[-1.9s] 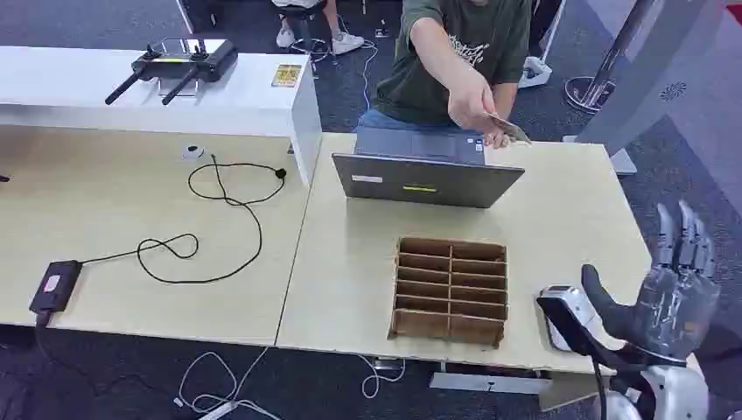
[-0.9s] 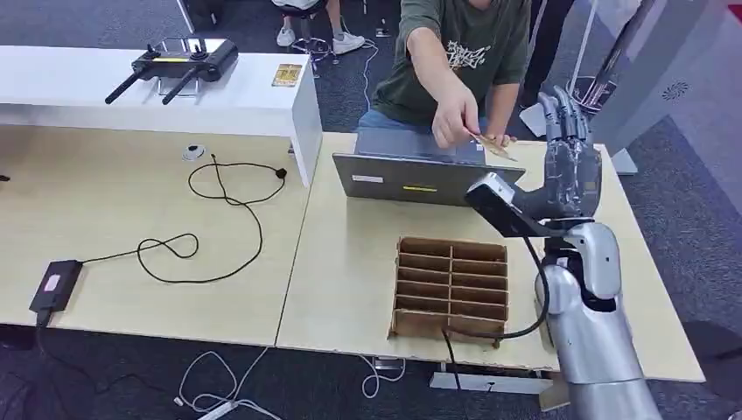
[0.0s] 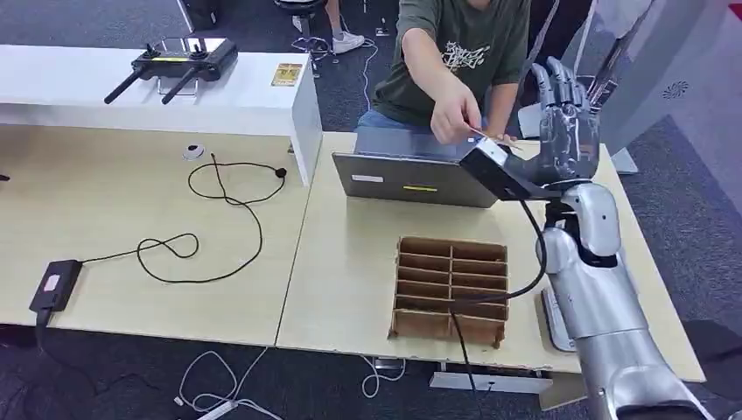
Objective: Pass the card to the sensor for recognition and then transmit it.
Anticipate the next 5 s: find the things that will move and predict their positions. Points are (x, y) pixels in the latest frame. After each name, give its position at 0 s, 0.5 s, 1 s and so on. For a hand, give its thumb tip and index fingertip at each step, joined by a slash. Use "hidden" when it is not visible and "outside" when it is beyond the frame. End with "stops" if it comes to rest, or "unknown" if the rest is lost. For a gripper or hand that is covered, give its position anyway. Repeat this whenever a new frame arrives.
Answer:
yellow card: (494, 138) (501, 139) (510, 138) (518, 137) (541, 145) (565, 152) (588, 160) (626, 219) (648, 263) (635, 285) (616, 292)
robot hand: (499, 152)/(537, 66) (508, 149)/(544, 67) (517, 142)/(537, 95) (526, 136)/(530, 123) (552, 145)/(556, 133) (578, 154)/(582, 142) (604, 164)/(609, 152) (644, 226)/(650, 214) (667, 272)/(674, 261) (653, 294)/(659, 283) (634, 298)/(640, 290)
human hand on the left: (478, 126)/(467, 132) (483, 125)/(473, 131) (490, 126)/(482, 134) (497, 126)/(492, 137) (449, 134)/(442, 143) (401, 141)/(393, 149) (352, 149)/(343, 154) stops
human hand on the right: (483, 142)/(493, 150) (483, 142)/(493, 150) (483, 142)/(492, 151) (482, 142)/(492, 152) (483, 143)/(491, 155) (483, 145)/(491, 157) (483, 146)/(490, 160) (485, 154)/(493, 163) (486, 159)/(495, 165) (485, 158)/(494, 165) (482, 140)/(487, 151)

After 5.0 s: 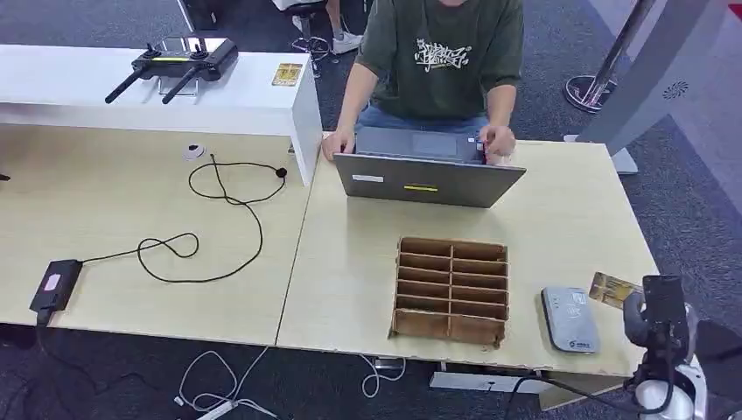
yellow card: (616, 292) (606, 310) (597, 359) (599, 368) (631, 348) (652, 327) (655, 297) (605, 237) (542, 162) (500, 119) (493, 110)
robot hand: (634, 298)/(640, 290) (625, 316)/(634, 309) (614, 361)/(623, 354) (615, 367)/(623, 359) (650, 349)/(657, 340) (672, 332)/(681, 317) (679, 306)/(691, 291) (634, 228)/(639, 218) (565, 148)/(568, 135) (516, 102)/(521, 84) (506, 102)/(516, 70)
human hand on the right: (482, 140)/(487, 151) (482, 2)/(489, 0) (477, 2)/(487, 0) (468, 2)/(478, 0) (466, 2)/(475, 0) (458, 2)/(467, 0) (443, 3)/(451, 0) (462, 12)/(469, 7) (489, 61)/(490, 51) (498, 99)/(509, 104) (490, 103)/(501, 103)

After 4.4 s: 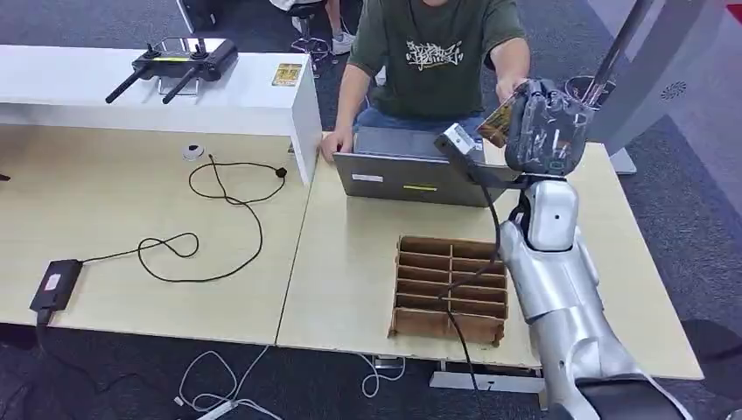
yellow card: (501, 121) (495, 111) (488, 102) (482, 93) (404, 77) (338, 64) (322, 66) (306, 68) (297, 70) stops
robot hand: (518, 102)/(522, 87) (508, 102)/(517, 73) (497, 102)/(512, 59) (487, 102)/(508, 45) (494, 119)/(525, 52) (503, 137)/(543, 62) (522, 159)/(571, 90) (540, 181)/(598, 117) (549, 213)/(608, 152) (545, 255)/(593, 191) (545, 290)/(584, 223)
human hand on the right: (500, 99)/(510, 104) (492, 102)/(502, 104) (483, 106)/(495, 103) (475, 109)/(487, 102) (408, 80)/(411, 81) (363, 63)/(360, 70) (408, 92)/(406, 100) (453, 121)/(453, 130) (486, 145)/(488, 154) (493, 154)/(497, 161) (491, 154)/(496, 162)
passer-by's hand: outside outside outside (534, 5)/(539, 9) outside outside outside outside (599, 96)/(605, 102) (672, 149)/(679, 156) (703, 165)/(711, 173)

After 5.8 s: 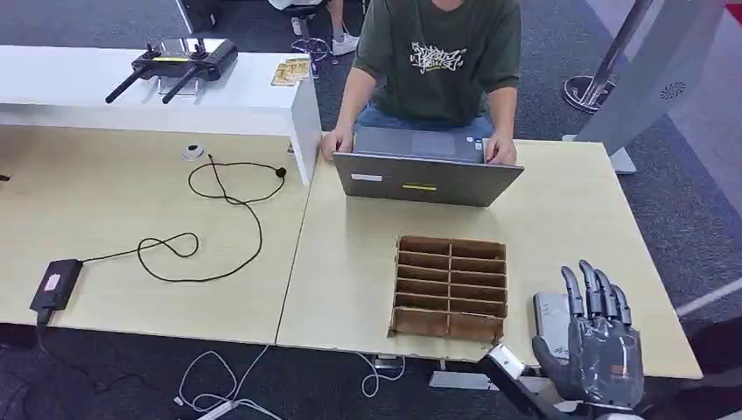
robot hand: (538, 339)/(566, 268) (512, 351)/(532, 278) (492, 365)/(508, 290) (479, 368)/(494, 295) (472, 360)/(487, 289) (472, 350)/(487, 281) (479, 350)/(492, 283) (483, 351)/(497, 284) (483, 347)/(497, 280) (478, 341)/(492, 273) (476, 342)/(491, 274)

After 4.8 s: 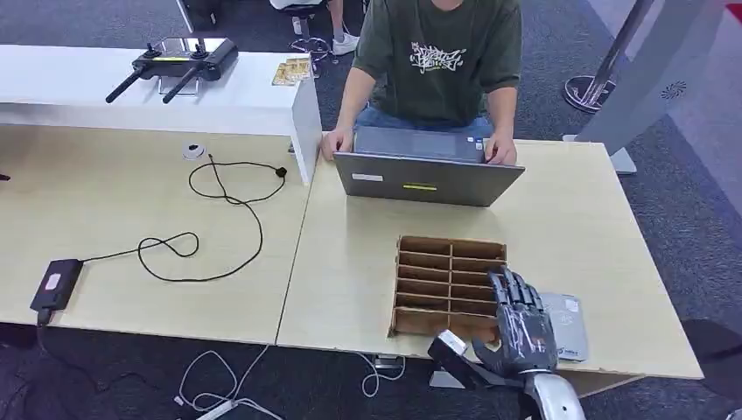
robot hand: (477, 341)/(490, 273) (476, 343)/(492, 276) (475, 345)/(492, 278) (475, 347)/(492, 280) (475, 347)/(492, 281) (475, 347)/(492, 281) (475, 346)/(492, 281) (474, 346)/(490, 281) (472, 347)/(488, 281) (470, 348)/(486, 282) (474, 340)/(484, 294)

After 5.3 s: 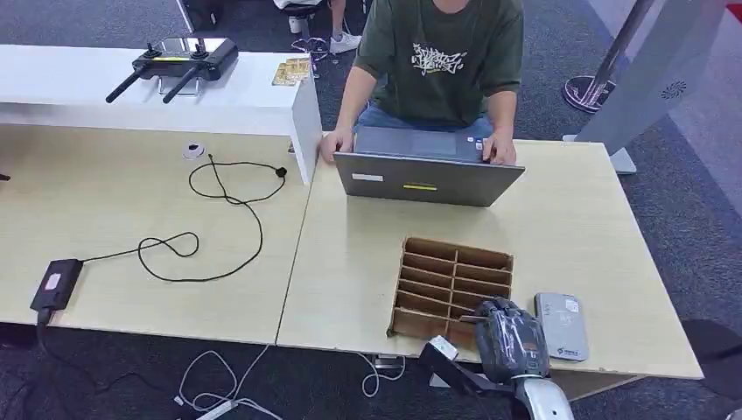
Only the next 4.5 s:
yellow card: (481, 319) (481, 321) (523, 290) (559, 271) (584, 272) (609, 282) (632, 293) (656, 300) (689, 303) (700, 291)
robot hand: (481, 325)/(482, 309) (481, 324)/(483, 309) (531, 294)/(535, 280) (574, 277)/(579, 264) (603, 281)/(611, 268) (630, 293)/(639, 281) (655, 307)/(664, 296) (679, 315)/(688, 304) (710, 320)/(720, 309) (720, 311)/(731, 299)
human hand on the right: (485, 155)/(494, 164) (485, 155)/(494, 164) (484, 155)/(493, 163) (483, 155)/(493, 162) (483, 155)/(493, 162) (493, 149)/(498, 157) (517, 135)/(518, 146) (527, 125)/(528, 138) (512, 117)/(512, 131) (520, 119)/(519, 132)

